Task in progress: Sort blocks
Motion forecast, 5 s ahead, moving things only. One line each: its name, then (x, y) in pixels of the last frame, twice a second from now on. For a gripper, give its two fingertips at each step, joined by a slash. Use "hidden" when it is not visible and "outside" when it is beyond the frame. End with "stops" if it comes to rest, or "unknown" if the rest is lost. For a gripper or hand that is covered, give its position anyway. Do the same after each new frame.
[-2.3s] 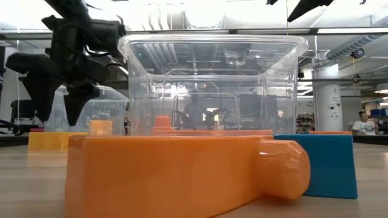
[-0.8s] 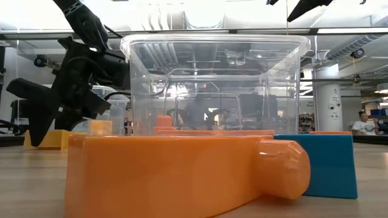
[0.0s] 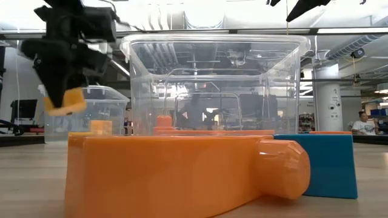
yellow block: (65, 102) (101, 48) (99, 79) (97, 110) (96, 135) stops
left gripper: (57, 108)/(69, 103) (97, 56)/(107, 53) (95, 58)/(108, 54) (94, 59)/(109, 55) (92, 59)/(109, 55) (90, 52)/(107, 48) (96, 49)/(113, 40) (102, 45)/(118, 31) (105, 41)/(121, 20) (100, 33)/(117, 7) (89, 28)/(112, 5)
right gripper: (288, 21)/(272, 6) (283, 18)/(267, 3) (266, 12)/(255, 2) (250, 6)/(243, 1) (235, 2)/(232, 0) (226, 4)/(223, 0) (232, 8)/(225, 0) (237, 12)/(227, 0) (243, 17)/(230, 1) (254, 26)/(236, 7) (276, 32)/(254, 18)

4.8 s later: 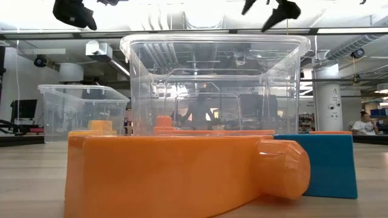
left gripper: (95, 30)/(115, 4) (79, 26)/(109, 5) (87, 36)/(117, 7) (91, 41)/(120, 9) (90, 41)/(119, 10) (89, 39)/(117, 11) (91, 39)/(118, 12) (91, 41)/(119, 15) (85, 38)/(116, 14) outside outside
right gripper: (263, 31)/(243, 15) (295, 34)/(270, 24) (302, 37)/(275, 30) (304, 38)/(275, 33) (304, 38)/(276, 33) (289, 36)/(260, 28) (277, 39)/(250, 29) (272, 50)/(248, 38) (273, 49)/(249, 36) (273, 48)/(249, 33) (272, 38)/(252, 19)

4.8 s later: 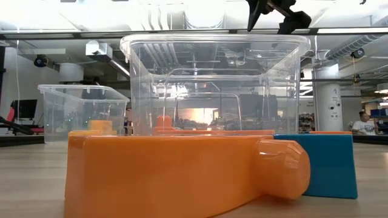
left gripper: outside (25, 4)/(1, 1) (63, 49)/(68, 29) (83, 52)/(91, 31) (103, 56)/(113, 33) (108, 50)/(118, 26) (96, 34)/(100, 9) (104, 24)/(104, 2) (96, 19)/(112, 0) (93, 17)/(117, 0) (92, 17)/(120, 0)
right gripper: (273, 47)/(249, 31) (270, 25)/(258, 0) (252, 6)/(246, 0) (252, 7)/(232, 4) (252, 7)/(219, 8) (252, 8)/(212, 10) outside outside (276, 26)/(262, 19) (285, 40)/(283, 26) (301, 64)/(318, 36)

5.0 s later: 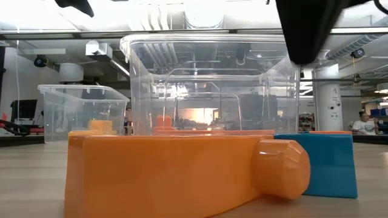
clear plastic bin: (215, 91) (215, 91) (215, 91) (215, 91) (215, 91) (215, 91) (212, 88) (212, 83) (209, 87) (197, 92) (191, 96)
teal block: (309, 165) (309, 165) (309, 165) (323, 167) (371, 153) stops
right gripper: (301, 64)/(318, 36) (312, 53)/(349, 51) (291, 110)/(379, 82) (310, 145)/(387, 118) (368, 69)/(387, 61) (367, 71)/(387, 78) (347, 86)/(379, 98) (313, 95)/(365, 107) (268, 64)/(276, 58) (214, 50)/(191, 34) (232, 37)/(224, 33)

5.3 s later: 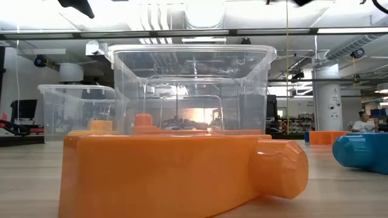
teal block: (371, 153) (371, 153) (371, 153) (371, 153) (374, 149) (385, 135) (385, 145) (385, 145) (384, 141) (381, 120) (377, 98)
left gripper: (93, 18)/(120, 0) (93, 18)/(120, 0) (96, 4)/(120, 0) (96, 2)/(120, 0) (96, 3)/(120, 0) (97, 3)/(121, 0) (98, 4)/(122, 0) stops
right gripper: (299, 5)/(288, 0) outside outside (376, 64)/(387, 55) (364, 132)/(387, 124) (363, 176)/(387, 162) (369, 167)/(387, 154) (387, 118)/(387, 109) (387, 126)/(387, 117) (387, 105)/(387, 97) (385, 84)/(387, 78)

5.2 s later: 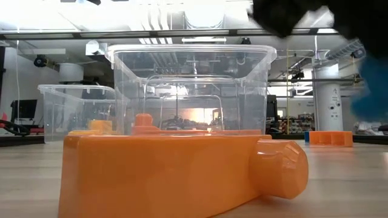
left gripper: (99, 5)/(123, 0) (100, 5)/(123, 0) (98, 7)/(122, 0) (97, 8)/(120, 0) (92, 16)/(113, 1) (83, 38)/(102, 18) (74, 68)/(97, 55) (65, 99)/(91, 93) (61, 121)/(89, 117) (61, 135)/(89, 130) (63, 143)/(88, 139)
right gripper: (385, 76)/(387, 70) outside outside outside outside outside outside (237, 5)/(230, 0) stops

